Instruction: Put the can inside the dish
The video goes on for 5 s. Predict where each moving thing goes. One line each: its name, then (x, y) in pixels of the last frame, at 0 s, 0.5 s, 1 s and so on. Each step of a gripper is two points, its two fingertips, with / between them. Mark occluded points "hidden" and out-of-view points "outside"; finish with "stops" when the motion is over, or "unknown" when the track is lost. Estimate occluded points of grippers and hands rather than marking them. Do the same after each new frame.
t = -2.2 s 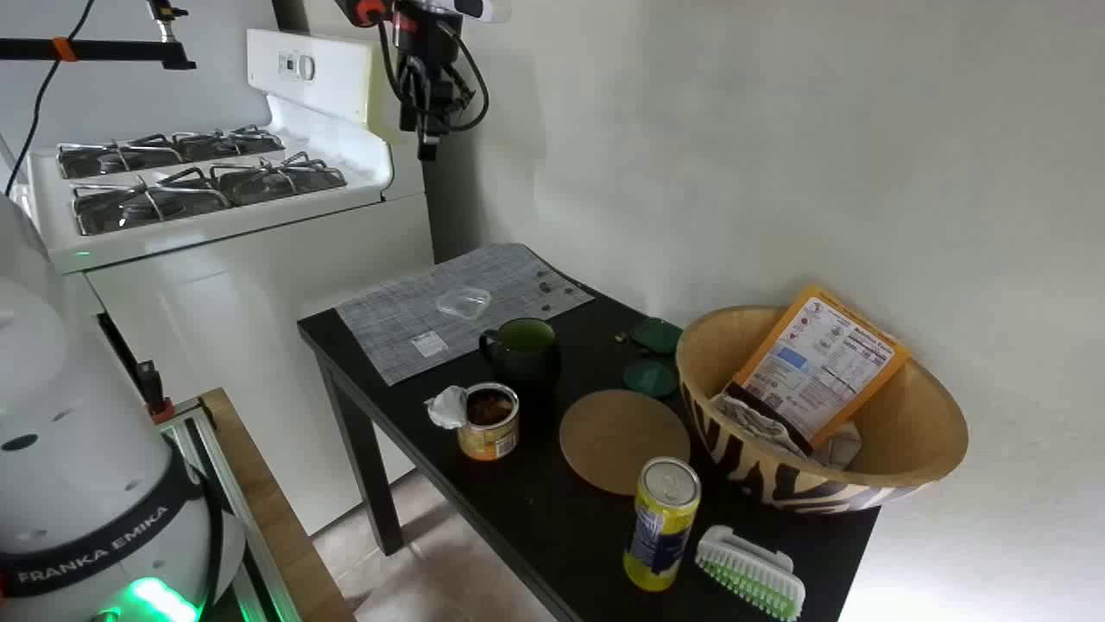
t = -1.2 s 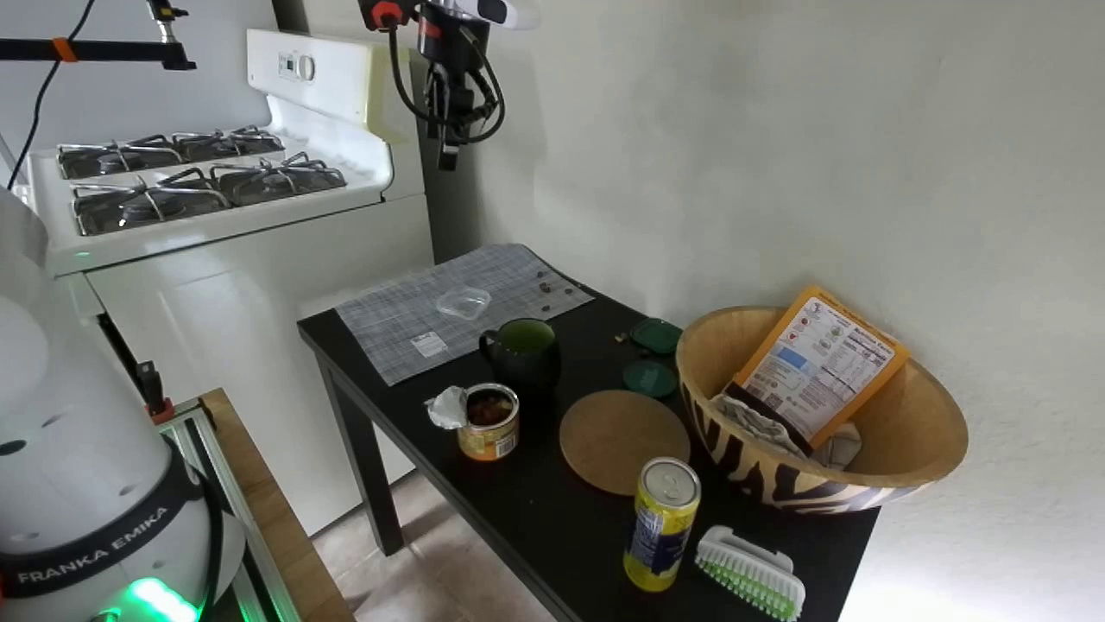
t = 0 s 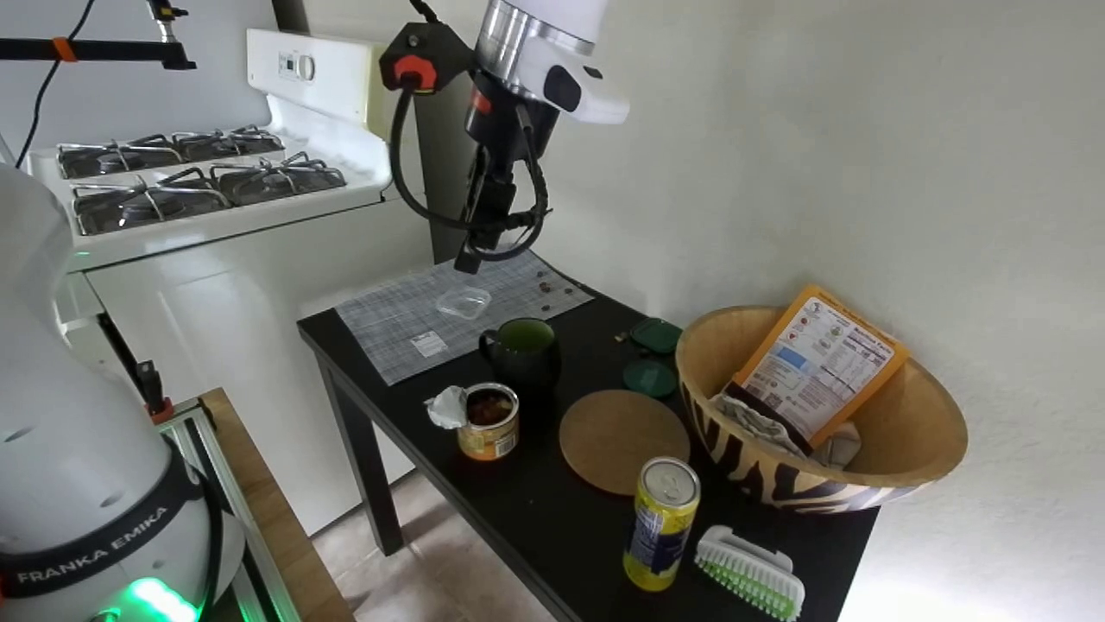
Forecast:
gripper: (467, 271)/(469, 228) (473, 275)/(471, 228) (556, 328)/(557, 277) (623, 470)/(634, 392) (638, 510)/(639, 429) (670, 541)/(640, 453) (687, 517)/(646, 434) (686, 490)/(637, 412) (697, 511)/(645, 431) (711, 516)/(658, 438) (704, 515)/(652, 440)

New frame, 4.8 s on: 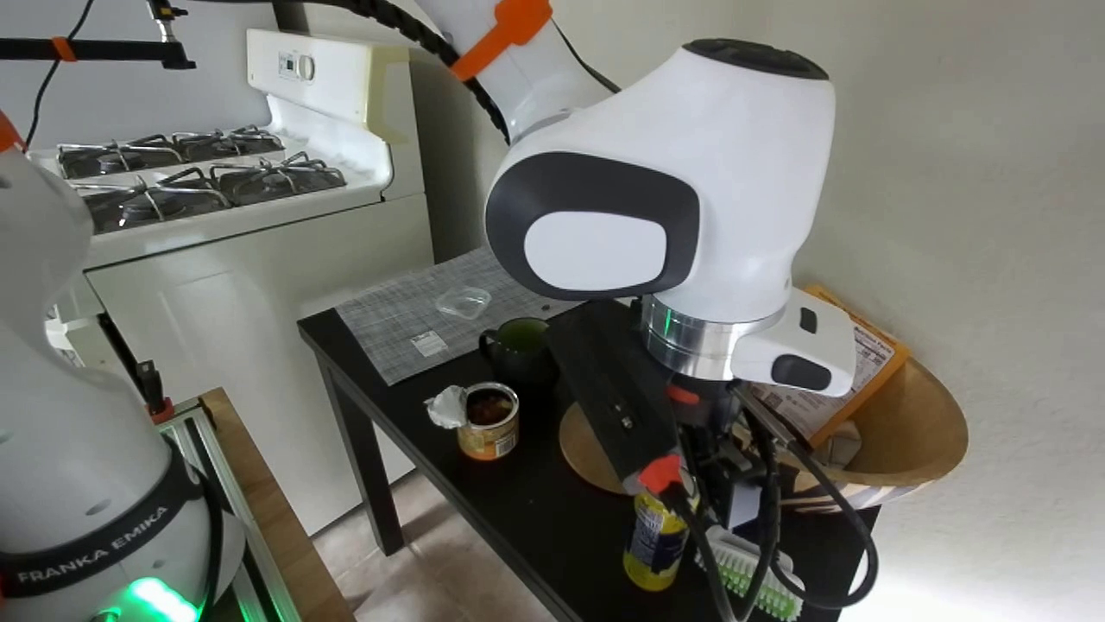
yellow and blue drink can: (661, 524) (661, 524) (658, 517) (658, 517) (650, 483) (665, 369) (698, 295) (741, 304) (809, 309) (791, 339) (771, 364)
gripper: (705, 517)/(654, 440) (700, 515)/(650, 442) (687, 512)/(648, 455) (686, 509)/(653, 461) (671, 484)/(638, 438) (692, 351)/(650, 316) (736, 253)/(684, 225) (787, 266)/(732, 238) (865, 271)/(810, 245) (826, 313)/(781, 286) (804, 341)/(764, 314)

